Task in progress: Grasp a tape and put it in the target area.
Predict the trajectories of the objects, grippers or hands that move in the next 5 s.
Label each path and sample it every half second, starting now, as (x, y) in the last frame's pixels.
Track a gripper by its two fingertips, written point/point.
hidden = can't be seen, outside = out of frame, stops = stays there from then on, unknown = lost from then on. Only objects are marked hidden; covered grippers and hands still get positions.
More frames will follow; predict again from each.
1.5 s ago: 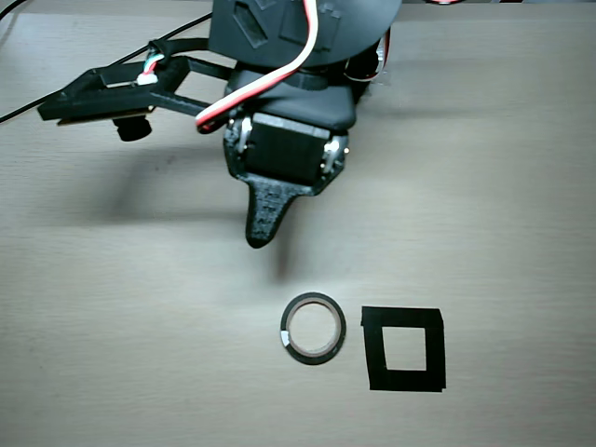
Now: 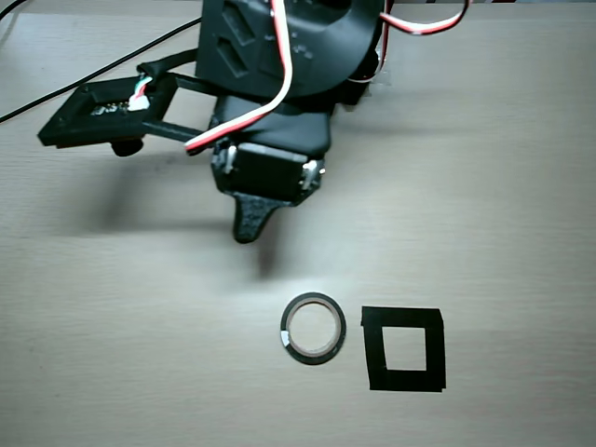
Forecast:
black tape roll: (313, 328) (313, 328) (313, 328) (313, 328) (313, 328) (315, 330) (335, 327) hidden hidden hidden hidden
black robot gripper: (244, 241)/(249, 237) (277, 259)/(278, 253) (319, 286)/(308, 265) (318, 318)/(304, 282) (309, 324)/(295, 292) (309, 312)/(304, 299) (338, 313)/(332, 301) (385, 328)/(378, 316) (402, 335)/(394, 324) (406, 345)/(386, 318) (402, 365)/(380, 333)

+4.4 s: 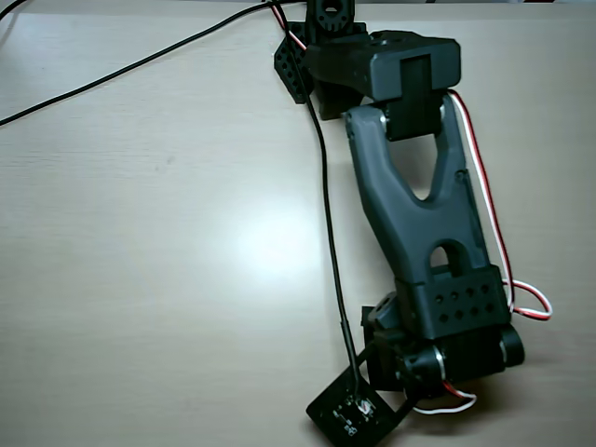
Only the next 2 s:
black robot gripper: (407, 341)/(387, 315) (403, 361)/(381, 330) (247, 395)/(247, 366) (127, 323)/(137, 311) (141, 298)/(151, 291)

